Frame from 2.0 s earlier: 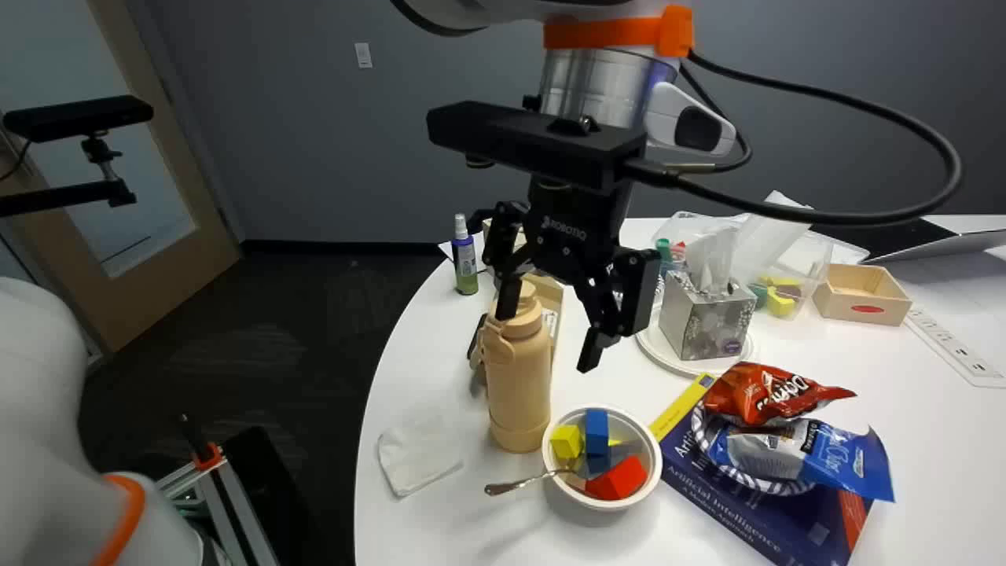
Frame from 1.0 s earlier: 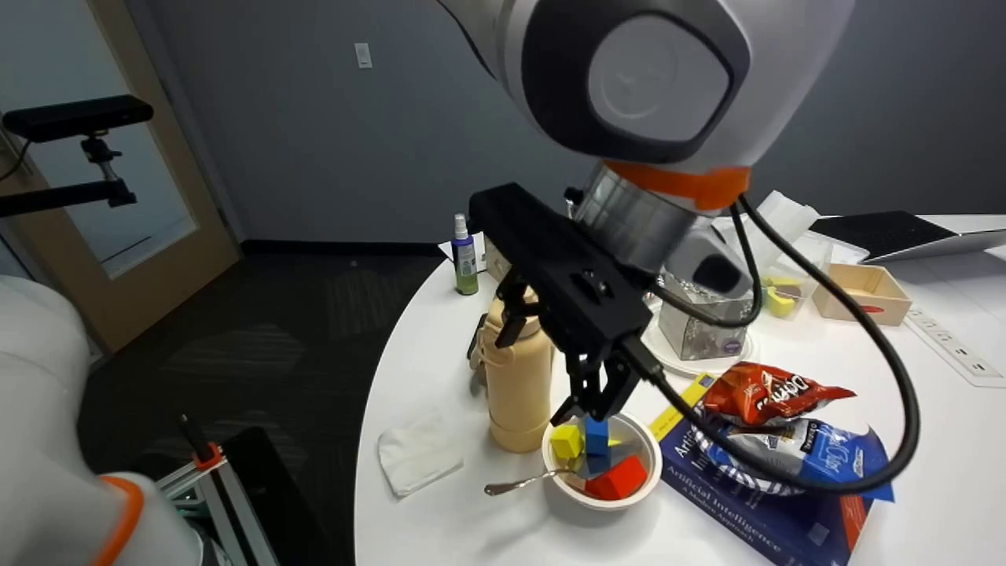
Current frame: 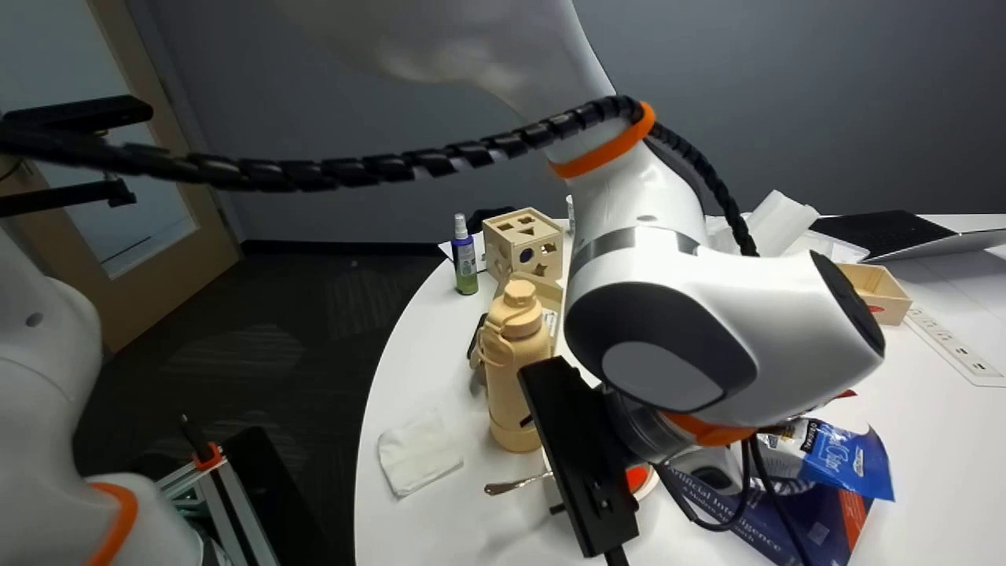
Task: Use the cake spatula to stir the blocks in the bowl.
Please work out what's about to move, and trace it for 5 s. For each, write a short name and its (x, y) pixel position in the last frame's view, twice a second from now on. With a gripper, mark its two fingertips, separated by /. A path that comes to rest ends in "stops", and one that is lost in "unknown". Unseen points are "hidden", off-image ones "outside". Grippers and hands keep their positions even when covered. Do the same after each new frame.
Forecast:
gripper: (554, 508)/(525, 430) (542, 526)/(521, 448) (533, 525)/(516, 448) (522, 525)/(508, 448) (514, 520)/(502, 450) (506, 500)/(501, 473) (506, 486)/(505, 483) (502, 481)/(502, 478) (507, 485)/(506, 482) (493, 473)/(492, 471) (502, 470)/(502, 467)

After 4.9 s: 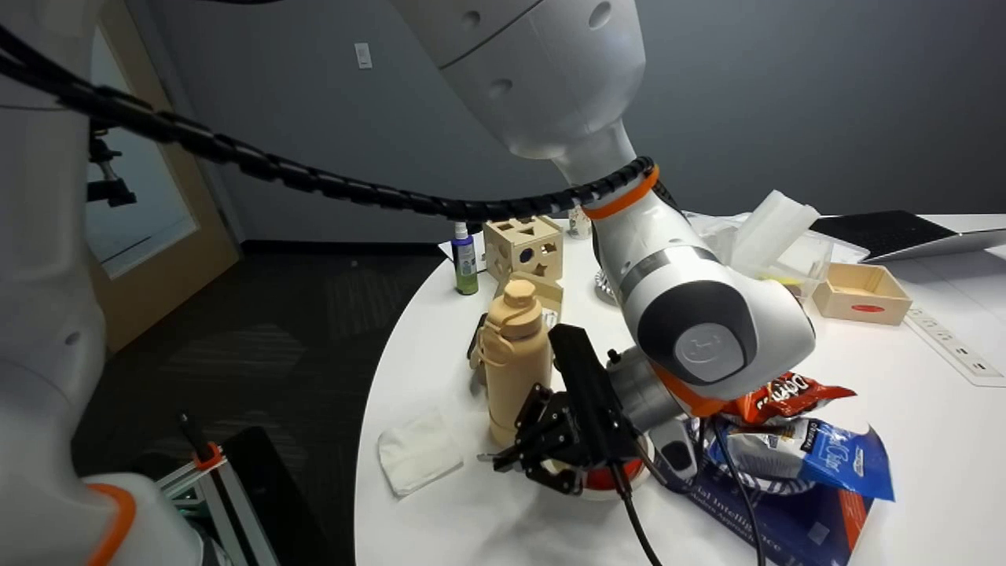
metal cake spatula: (547, 461) (555, 471) (553, 476) (557, 470) (570, 471) (563, 480) (540, 479) (555, 475) (569, 481) (556, 489) (543, 486)
white bowl: (596, 451) (609, 469) (612, 477) (610, 476) (623, 480) (631, 486) (627, 481) (623, 472) (628, 476) (638, 489) (643, 488)
yellow block: hidden hidden hidden (572, 462) (585, 465) (598, 466) (606, 459) (603, 450) (607, 452) (612, 461) (617, 457)
blue block: hidden hidden hidden hidden hidden (630, 467) (634, 461) hidden hidden (645, 465) (652, 467)
red block: (611, 472) (620, 491) (621, 499) (622, 495) (634, 497) (639, 506) (633, 502) (632, 493) (638, 498) (646, 512) (649, 511)
gripper: (497, 470)/(497, 468) (510, 481)/(509, 478) (501, 495)/(500, 492) (501, 481)/(500, 478) (525, 472)/(525, 469) (520, 498)/(520, 495) (484, 494)/(483, 491) (490, 483)/(489, 480) (531, 493)/(531, 491) (505, 510)/(504, 508) (475, 499)/(474, 497)

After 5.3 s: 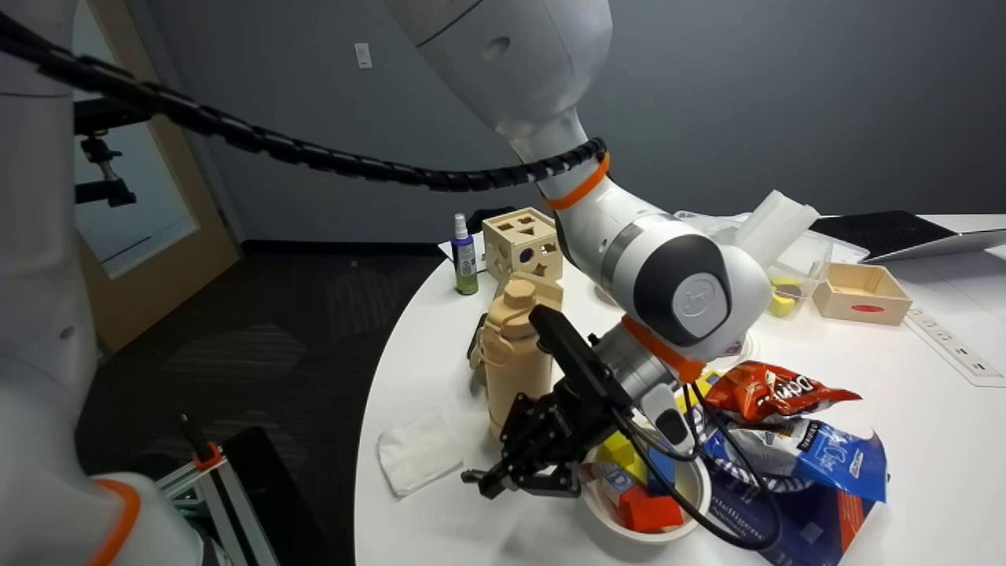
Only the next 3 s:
metal cake spatula: (545, 484) (569, 492) (561, 493) (552, 486) (560, 484) (561, 496) (560, 510)
blue block: (657, 467) (674, 474) (675, 480) (682, 495) (684, 488) stops
gripper: (484, 496)/(483, 493) (516, 506)/(516, 503) (503, 515)/(502, 512) (489, 498)/(488, 496) (501, 494)/(501, 492) (507, 501)/(506, 497) (516, 525)/(504, 480)

